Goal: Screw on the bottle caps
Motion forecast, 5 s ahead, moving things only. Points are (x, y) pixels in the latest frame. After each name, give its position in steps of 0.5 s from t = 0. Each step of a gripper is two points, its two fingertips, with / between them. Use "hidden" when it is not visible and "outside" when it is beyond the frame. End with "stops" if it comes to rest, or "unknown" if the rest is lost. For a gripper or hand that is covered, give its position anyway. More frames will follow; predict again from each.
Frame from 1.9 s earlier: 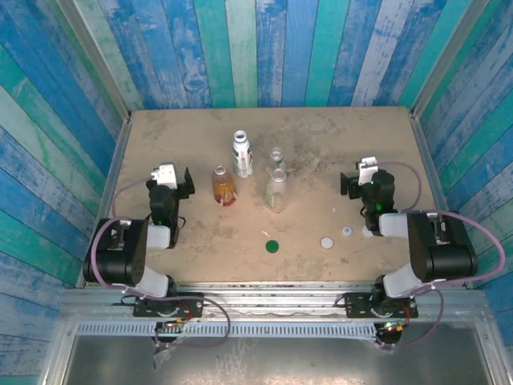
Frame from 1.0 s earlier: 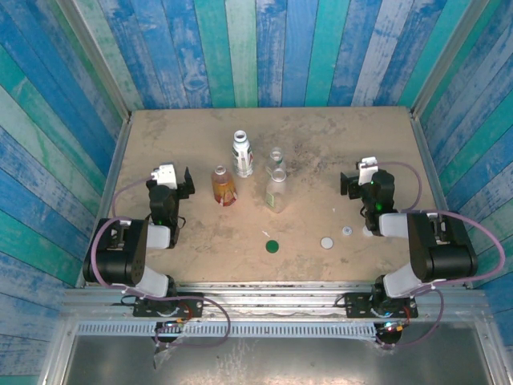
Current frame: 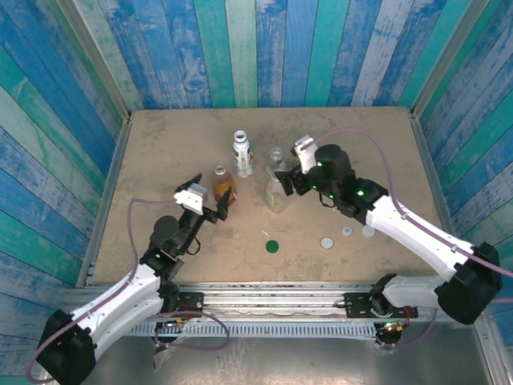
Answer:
large clear plastic bottle: (277, 191) (277, 191) (277, 192) (276, 192) (276, 193) (276, 195) (277, 197) (281, 202) (282, 206) stops
robot's left gripper: (202, 176)/(230, 188) (231, 190)/(252, 210) (243, 197)/(261, 219) (256, 189)/(275, 209) (262, 182)/(283, 200) (270, 182)/(284, 195) (272, 184)/(284, 195) (280, 191)/(290, 204) (283, 195)/(292, 209) stops
robot's right gripper: (278, 172)/(304, 156) (269, 182)/(289, 170) (272, 180)/(282, 174) (270, 183)/(280, 177) (272, 182)/(283, 178) (271, 182)/(282, 178) (268, 183)/(285, 176) (302, 188)/(332, 181) (353, 210)/(378, 223) (359, 225)/(376, 234) (352, 222)/(363, 227)

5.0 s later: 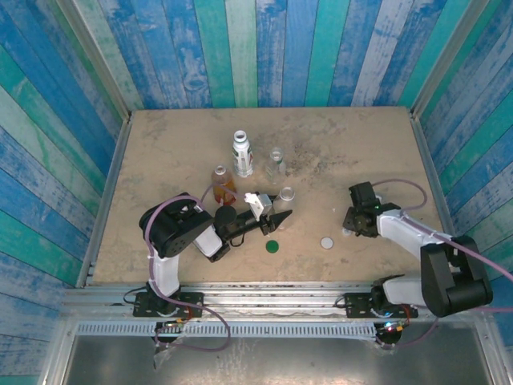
robot's right gripper: (351, 222)/(363, 226) (325, 216)/(340, 218) (326, 207)/(349, 209) (326, 215)/(350, 215) (324, 216)/(347, 216) (325, 220)/(345, 220) (326, 220)/(340, 220) (328, 222)/(339, 222) (325, 212)/(336, 212) (308, 199)/(319, 196) (284, 192)/(295, 187)

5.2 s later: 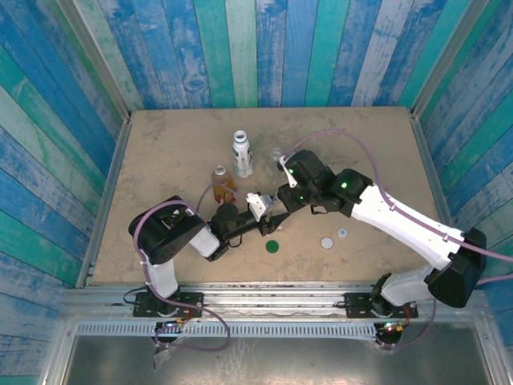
robot's right gripper: (279, 196)/(290, 190) (276, 194)/(287, 188) (277, 195)/(287, 188) (276, 195)/(288, 188) (276, 196)/(294, 185) (281, 190)/(291, 184) (281, 188)/(287, 186) (285, 192)/(291, 189) (284, 185)/(288, 184) (298, 208)/(305, 206) (287, 193)/(295, 189)

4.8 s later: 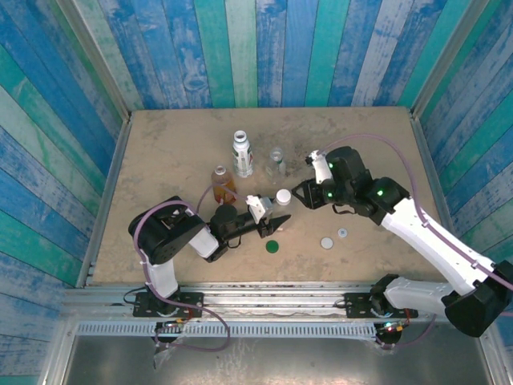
robot's right gripper: (293, 192)/(303, 188) (286, 192)/(290, 191) (285, 190)/(287, 189) (285, 192)/(287, 191) (283, 191)/(286, 190) (286, 197)/(287, 196) (291, 213)/(305, 199) (297, 222)/(300, 196) (288, 213)/(286, 197) (287, 212)/(287, 200) (279, 204)/(290, 198)

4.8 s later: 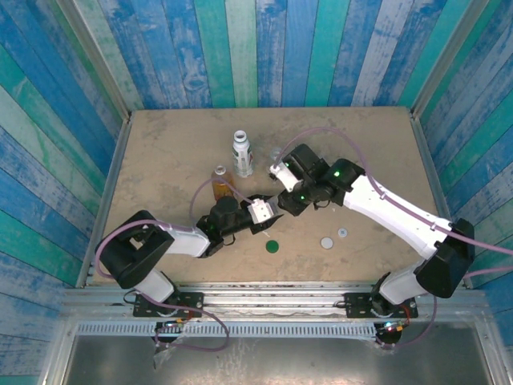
robot's right gripper: (281, 205)/(289, 197) (281, 205)/(295, 188) (291, 216)/(291, 197) (289, 215)/(287, 199) (286, 211)/(287, 199) (278, 206)/(294, 198) (290, 219)/(292, 194) (287, 217)/(284, 201) (284, 215)/(286, 204) (276, 215)/(289, 203) (283, 217)/(285, 199)

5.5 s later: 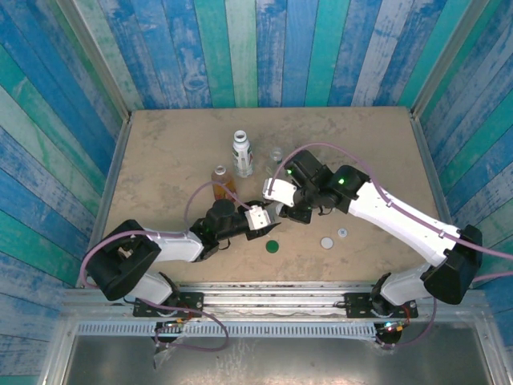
large clear plastic bottle: (273, 215) (276, 213) (280, 209) (291, 195) (302, 181) (306, 164) (307, 147) (306, 142) stops
large white bottle cap: (283, 209) (283, 206) (286, 200) (297, 183) (309, 166) hidden hidden hidden hidden hidden (310, 124)
small clear bottle with green label: (276, 166) (276, 166) (276, 166) (276, 166) (276, 166) (276, 166) (276, 166) (276, 166) (278, 171) (281, 177) (284, 183)
robot's left gripper: (273, 206)/(279, 223) (274, 206)/(280, 223) (280, 206)/(286, 223) (280, 205)/(286, 223) (266, 193)/(281, 218) (253, 186)/(272, 209) (251, 188)/(270, 210) (249, 191)/(268, 213) (248, 191)/(267, 213) (247, 192)/(267, 214) (258, 193)/(276, 215)
robot's right gripper: (281, 213)/(283, 203) (285, 214)/(297, 191) (281, 214)/(293, 196) (277, 208)/(283, 198) (296, 176)/(306, 170) (305, 128)/(316, 125) (300, 124)/(313, 120) (293, 126)/(315, 115) (269, 155)/(285, 139) (269, 157)/(276, 151) (279, 174)/(288, 167)

